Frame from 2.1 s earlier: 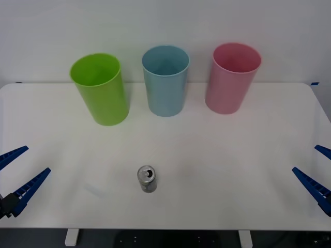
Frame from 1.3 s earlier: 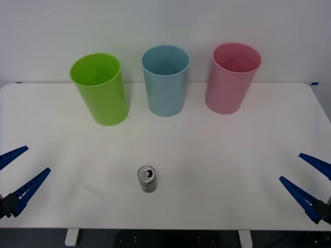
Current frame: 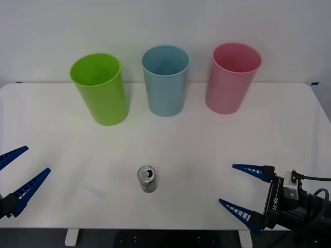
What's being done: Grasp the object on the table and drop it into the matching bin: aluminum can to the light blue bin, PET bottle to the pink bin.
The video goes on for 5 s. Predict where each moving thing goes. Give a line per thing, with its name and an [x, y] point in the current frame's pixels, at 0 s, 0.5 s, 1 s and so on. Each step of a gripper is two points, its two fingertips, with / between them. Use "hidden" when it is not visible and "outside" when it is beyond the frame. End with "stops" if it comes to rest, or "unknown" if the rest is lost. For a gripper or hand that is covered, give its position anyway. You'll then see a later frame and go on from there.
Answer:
aluminum soda can: [147, 179] [147, 179] [147, 179] [147, 179] [147, 179] [147, 179] [147, 179] [150, 176] [157, 166] [171, 146] [181, 125]
robot's right gripper: [221, 199]/[233, 167] [207, 197]/[218, 165] [186, 193]/[196, 163] [167, 192]/[179, 163] [152, 196]/[165, 165] [139, 194]/[153, 165] [138, 192]/[151, 165] [143, 180]/[146, 174] [146, 171]/[147, 169] [167, 148]/[168, 146] [183, 126]/[184, 125]

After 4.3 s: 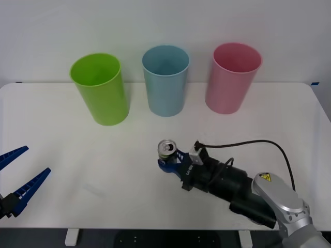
aluminum soda can: [168, 153] [177, 132] [187, 111] [192, 86] [186, 56] [177, 36] [170, 32] [166, 38] [165, 71] hidden hidden
robot's right gripper: [159, 156]/[160, 155] [179, 132]/[179, 131] [186, 113]/[187, 112] [182, 85]/[184, 84] [176, 54]/[178, 53] [169, 35]/[170, 34] [162, 31]/[164, 30] [160, 31]/[161, 31] [151, 35]/[169, 28] [147, 35]/[173, 26] [151, 36]/[175, 27]

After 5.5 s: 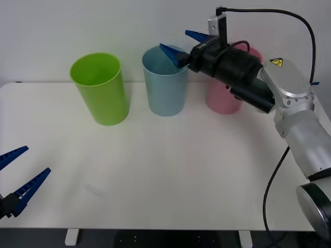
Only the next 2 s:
robot's right gripper: [161, 44]/[184, 32] [177, 70]/[198, 53] [199, 96]/[218, 75] [223, 124]/[239, 98] [249, 150]/[265, 122]

